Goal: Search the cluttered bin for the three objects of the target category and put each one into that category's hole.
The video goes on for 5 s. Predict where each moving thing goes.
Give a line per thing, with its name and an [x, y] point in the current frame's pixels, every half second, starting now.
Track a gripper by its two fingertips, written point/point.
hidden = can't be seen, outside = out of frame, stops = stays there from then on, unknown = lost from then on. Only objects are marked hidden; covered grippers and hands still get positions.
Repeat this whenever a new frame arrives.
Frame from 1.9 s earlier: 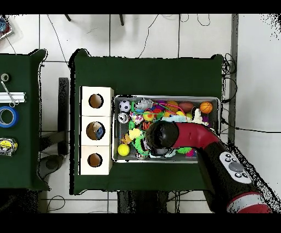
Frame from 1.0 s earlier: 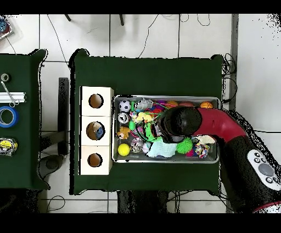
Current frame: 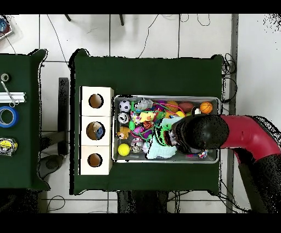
green spiky toy with eyes: [164, 135] [170, 146] [170, 152] [160, 153] [142, 149] [132, 143] [132, 138] [134, 135] [134, 135] [132, 137] [131, 138]
gripper: [173, 134]/[173, 134] [178, 147]/[178, 147] [176, 155]/[176, 155] [162, 158]/[162, 158] [144, 154]/[144, 154] [132, 146]/[132, 146] [133, 139]/[133, 139] [136, 135]/[136, 135] [133, 137]/[140, 132] [131, 138]/[139, 132] [133, 134]/[141, 129]

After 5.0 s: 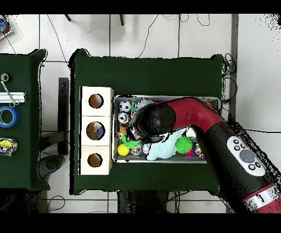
gripper: [133, 134]/[141, 128] [137, 128]/[145, 123] [139, 123]/[147, 119] [138, 117]/[146, 113] [141, 109]/[149, 105] [152, 107]/[160, 104] [170, 110]/[179, 107] [180, 109]/[189, 106] [176, 107]/[184, 104] [169, 110]/[176, 107] [167, 112]/[174, 109]

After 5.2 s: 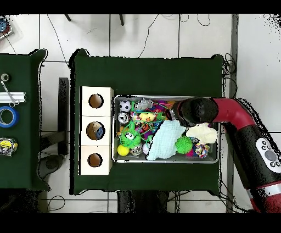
light blue cloth: [166, 139] [165, 141] [165, 142] [167, 143] [166, 142] [166, 142] [164, 144] [163, 145] [163, 146] stops
gripper: [167, 113]/[174, 109] [167, 116]/[174, 113] [172, 121]/[179, 117] [179, 125]/[186, 122] [181, 123]/[188, 120] [174, 121]/[181, 118] [167, 121]/[174, 117] [168, 124]/[175, 121] [167, 127]/[174, 124] [165, 126]/[167, 126] [165, 127]/[167, 127]

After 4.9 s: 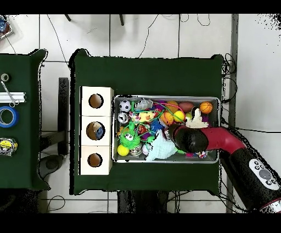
light blue cloth: [162, 146] [163, 149] [165, 149] [166, 149] stops
yellow spotted plush toy: [146, 116] [148, 116] [150, 114] [150, 114] [151, 116] [153, 120] [154, 120] [154, 117] stops
blue spiky ball: [156, 127] [156, 130] [159, 131] [160, 130] [161, 129] [163, 129] [162, 129] [162, 128] [162, 128] [162, 128] hidden
gripper: [165, 127]/[167, 126] [166, 133]/[168, 132] [168, 134]/[170, 133] [172, 132]/[174, 131] [173, 138]/[175, 138] [167, 143]/[169, 143] [160, 144]/[162, 144] [146, 145]/[154, 142] [137, 148]/[145, 145] [136, 147]/[144, 144] [143, 146]/[151, 143]

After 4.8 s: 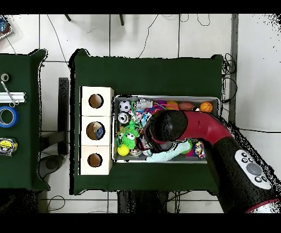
gripper: [140, 146]/[148, 143] [151, 139]/[160, 136] [157, 128]/[165, 126] [159, 118]/[168, 116] [151, 125]/[160, 121] [142, 123]/[150, 119] [140, 123]/[147, 120] [141, 122]/[149, 120] [142, 122]/[149, 119] [143, 122]/[151, 119] [143, 117]/[151, 114]

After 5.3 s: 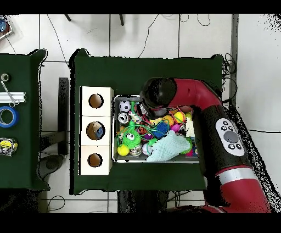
gripper: [145, 111]/[153, 108] [154, 102]/[162, 99] [164, 103]/[172, 101] [174, 102]/[183, 101] [181, 102]/[190, 101] [180, 104]/[189, 103] [179, 105]/[188, 104] [175, 107]/[184, 106] [171, 109]/[180, 108] [168, 109]/[177, 107] [168, 109]/[176, 108]

